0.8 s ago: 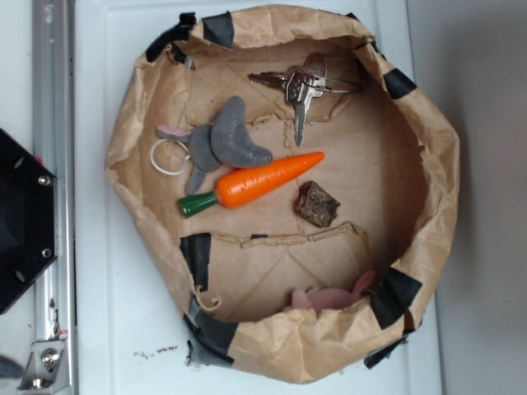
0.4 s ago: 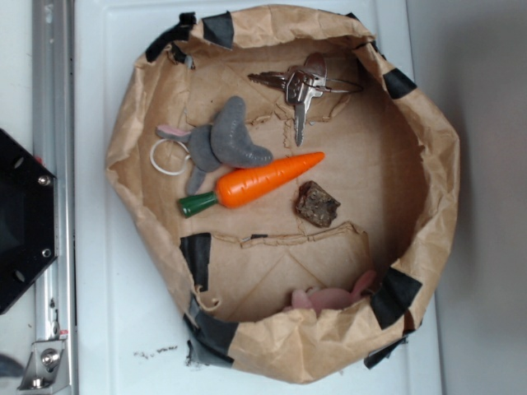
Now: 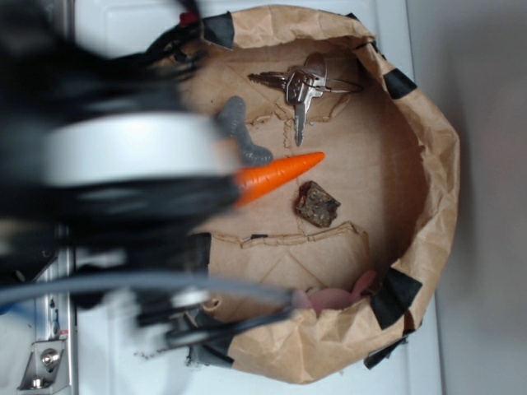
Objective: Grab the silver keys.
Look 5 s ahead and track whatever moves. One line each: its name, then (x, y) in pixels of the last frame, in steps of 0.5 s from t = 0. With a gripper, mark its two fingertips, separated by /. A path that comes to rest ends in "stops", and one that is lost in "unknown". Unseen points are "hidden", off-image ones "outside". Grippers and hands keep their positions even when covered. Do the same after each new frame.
black robot gripper: (161, 103)/(152, 243) (277, 62)/(276, 188) (286, 53)/(286, 166) (278, 53)/(278, 160) (304, 97)/(297, 191) (321, 88)/(312, 172) (320, 58)/(313, 135) (319, 57)/(312, 129) (326, 57)/(318, 125) (330, 60)/(323, 117) (328, 82)/(326, 94)

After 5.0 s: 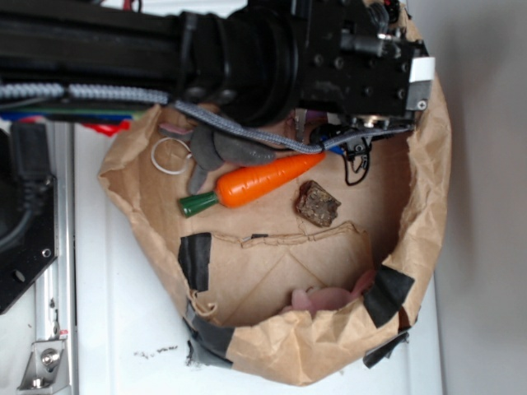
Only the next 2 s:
black robot gripper: (328, 82)/(326, 94) (326, 82)/(325, 94) (323, 82)/(321, 93) (305, 109)/(302, 121) (284, 123)/(280, 137)

